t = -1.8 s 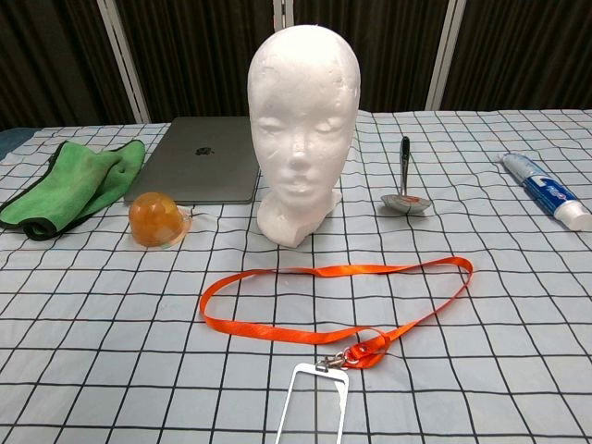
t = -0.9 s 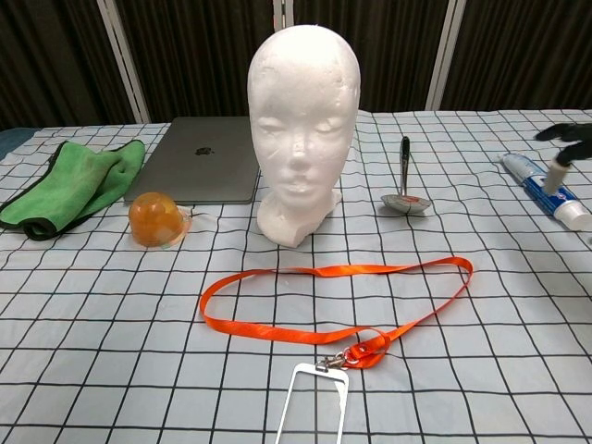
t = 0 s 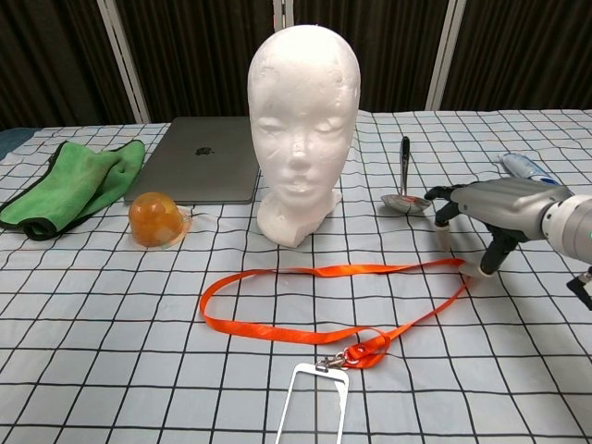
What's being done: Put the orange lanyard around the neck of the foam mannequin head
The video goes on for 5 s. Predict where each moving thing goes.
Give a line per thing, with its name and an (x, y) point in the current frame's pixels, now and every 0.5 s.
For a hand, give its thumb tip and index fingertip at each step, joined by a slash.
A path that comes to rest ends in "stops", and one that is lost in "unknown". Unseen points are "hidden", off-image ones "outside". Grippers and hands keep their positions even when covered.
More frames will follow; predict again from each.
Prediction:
orange lanyard with badge holder: (333, 328) (334, 328) (336, 325) (343, 321) (344, 320) (344, 320) (343, 319) (344, 317) (345, 315) stops
left robot hand: outside outside outside (133, 235)/(164, 191) (189, 256)/(208, 227) (218, 273)/(233, 250) (231, 281)/(244, 265) (234, 281)/(245, 268) (237, 277)/(248, 265) (237, 275)/(243, 267) (235, 272)/(239, 267)
right robot hand: (461, 268)/(446, 250) (458, 268)/(453, 259) (458, 257)/(456, 250) (473, 246)/(470, 240) (476, 244)/(474, 239) (476, 247)/(474, 241) (471, 243)/(469, 238) (470, 239)/(468, 233) (471, 237)/(469, 232) (473, 236)/(471, 230) (474, 232)/(471, 227)

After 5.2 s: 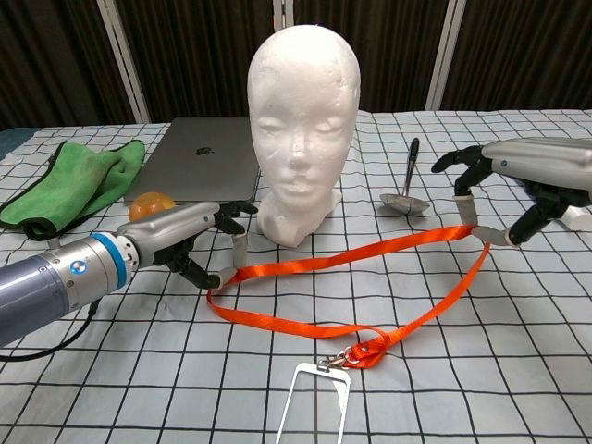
orange lanyard with badge holder: (344, 311) (340, 299) (329, 250) (322, 176) (315, 141) (305, 125) (310, 161) (326, 220) stops
left robot hand: (235, 270)/(239, 265) (211, 239)/(217, 234) (175, 159)/(183, 153) (160, 58)/(168, 52) (164, 15)/(171, 9) (164, 8)/(170, 2) (170, 36)/(166, 4) (147, 76)/(130, 0) (68, 93)/(51, 0) outside outside
right robot hand: (474, 230)/(471, 225) (473, 211)/(470, 206) (464, 138)/(459, 131) (448, 36)/(443, 29) (438, 0)/(433, 0) (429, 0)/(424, 0) (423, 16)/(423, 0) (472, 59)/(475, 11) (590, 106)/(588, 39) (590, 227)/(528, 163) (482, 296)/(408, 285)

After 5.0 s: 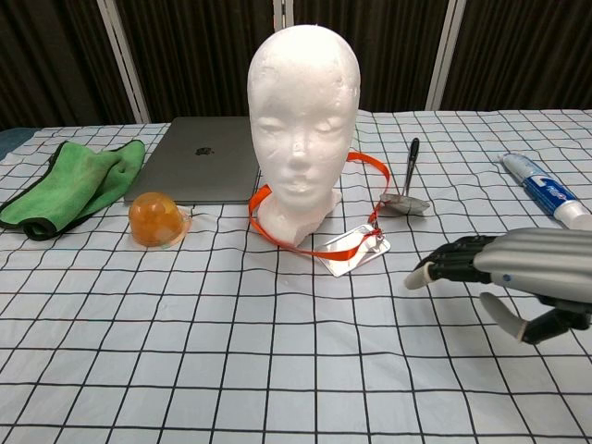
orange lanyard with badge holder: (326, 220) (326, 220) (323, 220) (321, 222) (321, 231) (325, 251) (331, 265) (333, 270) (334, 272) (339, 282) (350, 298)
right robot hand: (482, 296)/(408, 285) (434, 286)/(371, 273) (403, 265)/(345, 252) (393, 270)/(340, 256) (393, 284)/(341, 280) (408, 320)/(352, 326) (417, 335)/(358, 342) (412, 323)/(350, 328) (426, 341)/(362, 347) (447, 380)/(376, 388) (490, 388)/(405, 393)

